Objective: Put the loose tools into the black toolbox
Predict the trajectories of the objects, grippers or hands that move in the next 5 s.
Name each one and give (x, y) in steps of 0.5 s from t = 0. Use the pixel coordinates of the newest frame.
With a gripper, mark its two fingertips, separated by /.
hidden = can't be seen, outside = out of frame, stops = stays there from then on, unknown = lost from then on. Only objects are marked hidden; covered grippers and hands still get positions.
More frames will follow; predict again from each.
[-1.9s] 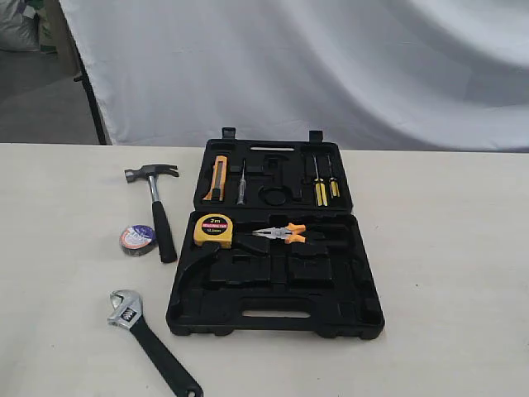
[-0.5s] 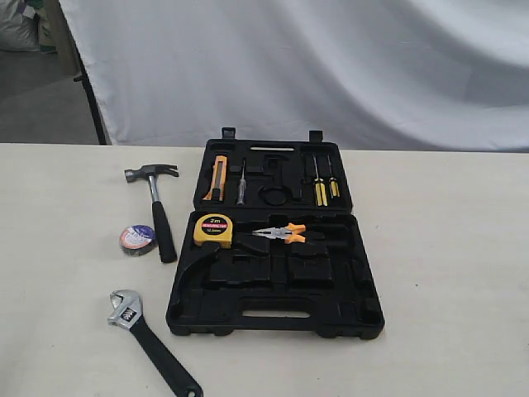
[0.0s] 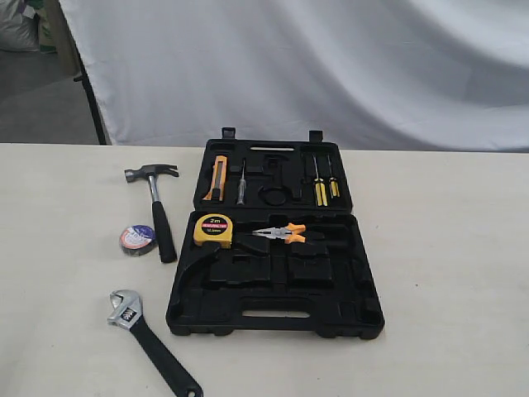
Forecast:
roll of electrical tape: (138, 240) (138, 240) (138, 240) (138, 240) (138, 240) (138, 240) (138, 240) (137, 237) (136, 233) (146, 194) (249, 171)
robot's right gripper: outside outside (452, 102)/(452, 102) (226, 194)/(226, 194) (246, 191)/(246, 191) (173, 254)/(173, 254) (118, 227)/(154, 211) (105, 244)/(142, 217) (118, 252)/(146, 230) (118, 203)/(151, 182) (230, 175)/(258, 165)

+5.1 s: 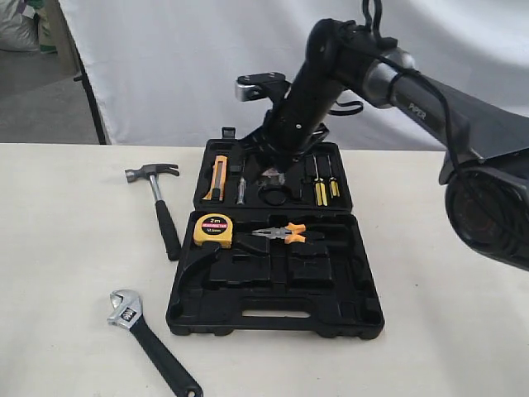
roll of electrical tape: (272, 174) (275, 191) (275, 192) (275, 192) (277, 193) (277, 193) (278, 194) (278, 194) hidden hidden hidden
robot's right gripper: (246, 179)/(273, 170) (259, 195)/(284, 185) (259, 193)/(283, 184) (261, 194)/(287, 184) (259, 160)/(283, 153) (277, 195)/(277, 195) (276, 156)/(276, 156) (256, 151)/(257, 151) (250, 174)/(250, 174) (239, 189)/(239, 189) (133, 246)/(133, 246)

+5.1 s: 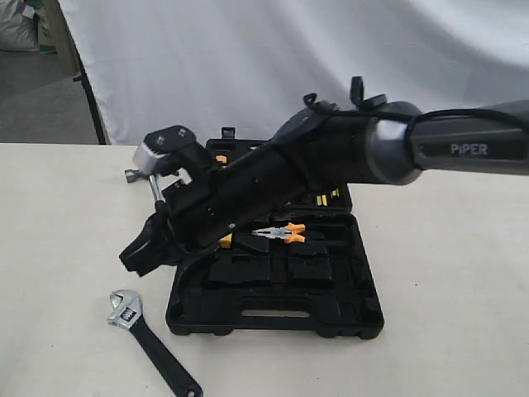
adjustable wrench with black handle: (151, 342) (151, 342) (151, 342) (150, 340) (145, 345) (139, 390) (139, 390) (139, 390) (148, 391) (160, 395) (227, 333)
robot's right gripper: (125, 261)/(125, 261) (111, 293)/(112, 292) (83, 346)/(121, 303) (104, 340)/(140, 301) (106, 344)/(122, 326) (101, 351)/(101, 351) (74, 361)/(106, 326) outside/(123, 338) outside/(109, 356) outside/(125, 366) (163, 327)/(189, 286)

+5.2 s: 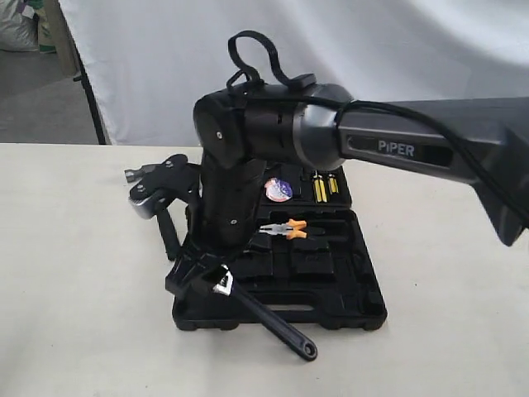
roll of electrical tape: (279, 190) (279, 180) (279, 178) (279, 178) hidden hidden hidden hidden hidden (269, 188) (269, 188)
adjustable wrench with black handle: (255, 308) (268, 296) (283, 273) (288, 244) (289, 228) (291, 232) (288, 234) (284, 242) (280, 249) (275, 253) (274, 254)
open black toolbox: (277, 237) (280, 224) (280, 221) (280, 221) (280, 221) (280, 221) (280, 221) (274, 225) (268, 230) (262, 233) (261, 234)
robot's right gripper: (200, 290)/(225, 256) (211, 284)/(232, 252) (236, 283)/(245, 247) (246, 254)/(250, 218) (251, 239)/(254, 206) (250, 240)/(255, 207) (245, 235)/(257, 201) (250, 183)/(254, 175) (275, 236)/(275, 236) (255, 197)/(255, 197) (193, 205)/(193, 205)

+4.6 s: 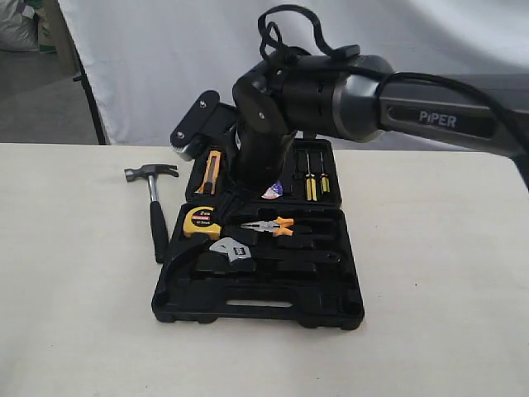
claw hammer with black handle: (155, 210) (155, 210) (155, 210) (133, 227) (78, 269) (58, 286) (70, 309) (82, 332) (152, 378) (163, 363) (165, 361)
robot's right gripper: (247, 187)/(247, 187) (185, 213)/(185, 212) (121, 236)/(156, 215) (125, 255)/(144, 242) (74, 316)/(93, 303) (62, 299)/(83, 286) (69, 317)/(90, 302) (106, 354)/(127, 335) outside outside/(238, 386) (139, 337)/(179, 300)

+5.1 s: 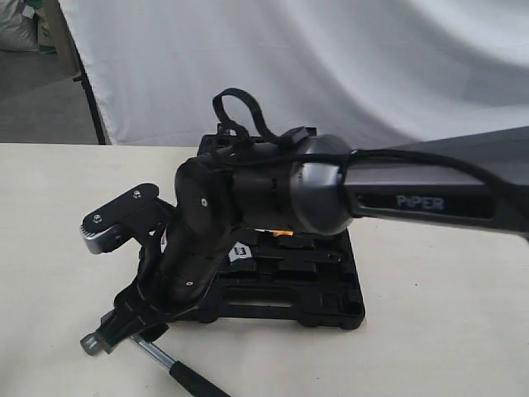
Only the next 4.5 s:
claw hammer with black handle: (165, 361) (165, 361) (169, 378) (174, 395) (182, 394) (206, 357) (239, 297) (273, 237) (264, 250) (256, 263)
robot's right gripper: (132, 333)/(172, 297) (123, 352)/(159, 316) (117, 390)/(143, 351) outside outside (152, 377)/(157, 358) (239, 259)/(243, 247) (235, 241)/(237, 229) (228, 265)/(229, 253) (216, 275)/(217, 263)

